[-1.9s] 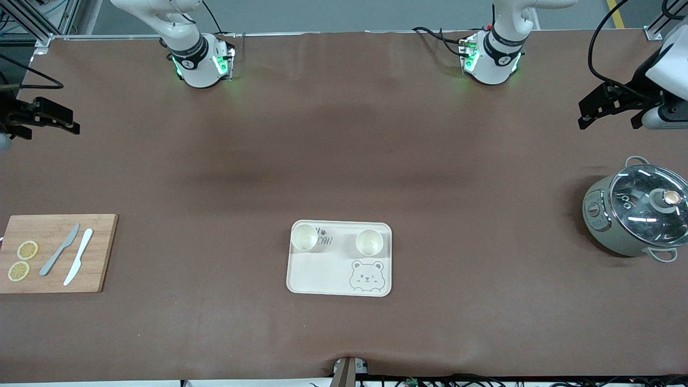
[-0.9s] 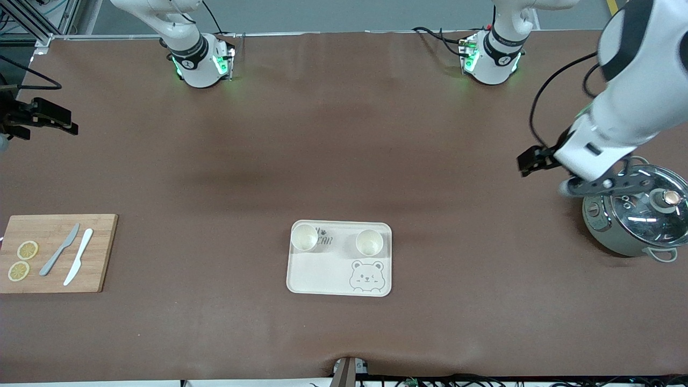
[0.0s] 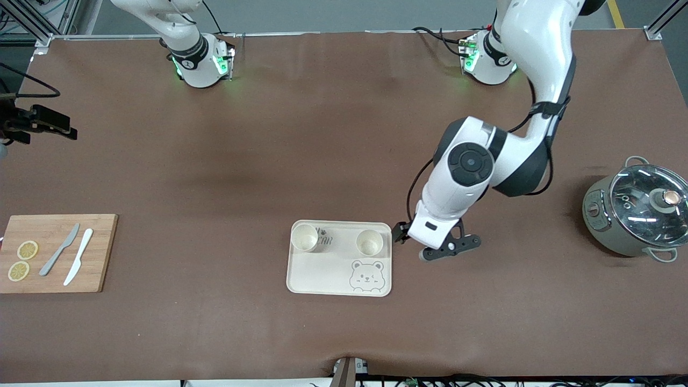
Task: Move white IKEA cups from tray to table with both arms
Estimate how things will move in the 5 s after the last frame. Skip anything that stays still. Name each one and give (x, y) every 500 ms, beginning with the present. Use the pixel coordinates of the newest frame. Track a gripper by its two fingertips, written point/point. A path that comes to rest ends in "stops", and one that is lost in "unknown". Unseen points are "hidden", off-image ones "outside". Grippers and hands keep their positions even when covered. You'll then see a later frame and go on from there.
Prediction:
white cup: (305, 238) (305, 238) (305, 238) (305, 238) (305, 238) (305, 238) (305, 238) (305, 238) (305, 238) (305, 238) (290, 236)
white cup: (369, 242) (369, 242) (369, 242) (369, 242) (372, 244) (392, 255) (447, 251) (477, 243) (481, 237) (484, 233) (485, 232)
robot's left gripper: (402, 240)/(434, 231) (378, 240)/(408, 231) (372, 243)/(398, 235) (374, 246)/(388, 241) (376, 244)/(377, 243) (401, 254)/(402, 254) (456, 250)/(457, 249) (488, 241)/(489, 241) (488, 234)/(489, 233) (492, 232)/(493, 231) (488, 236)/(502, 227)
robot's right gripper: (32, 139)/(75, 135) (42, 150)/(83, 146) (78, 182)/(113, 180) (98, 195)/(132, 194) (151, 198)/(182, 207) (194, 210)/(223, 219) (240, 223)/(267, 233) (278, 227)/(303, 238) (293, 229)/(304, 234) (298, 232)/(298, 233) (289, 231)/(289, 231)

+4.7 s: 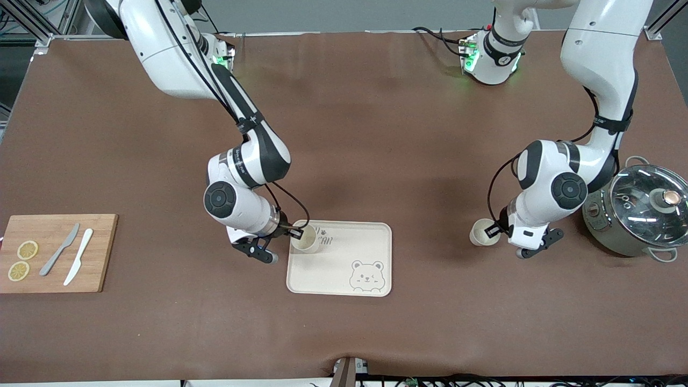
white cup: (305, 238) (280, 234) (214, 225) (164, 215) (152, 208) (156, 205) stops
robot's left gripper: (491, 231)/(494, 230) (489, 240)/(509, 228) (502, 241)/(529, 227) (534, 232)/(567, 221) (561, 195)/(600, 188) (569, 154)/(612, 147) (566, 120)/(613, 118) (570, 110)/(617, 107) (567, 113)/(613, 110) (564, 118)/(609, 115) (563, 119)/(608, 116)
robot's right gripper: (296, 233)/(297, 233) (271, 229)/(271, 229) (195, 224)/(196, 224) (141, 212)/(142, 213) (138, 207)/(139, 207) (142, 205)/(143, 205) (126, 207)/(146, 207) (104, 211)/(134, 209) (67, 213)/(104, 208) (43, 185)/(84, 183) (45, 147)/(88, 148)

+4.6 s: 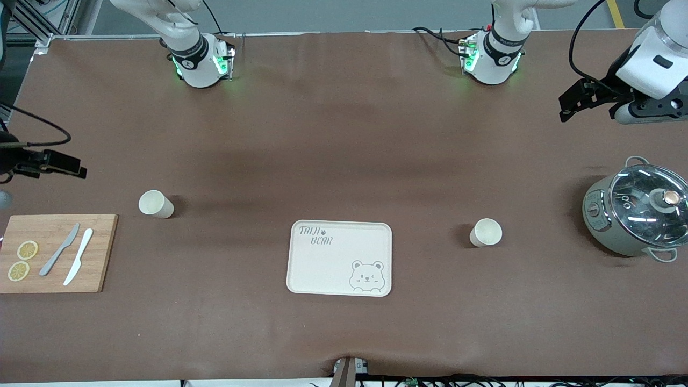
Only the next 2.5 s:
robot's left gripper: (563, 119)/(608, 116) (563, 119)/(609, 116) (563, 123)/(608, 120) (571, 126)/(615, 123) stops
robot's right gripper: (41, 173)/(84, 173) (47, 143)/(91, 143) (45, 142)/(88, 138) (42, 143)/(85, 139) stops

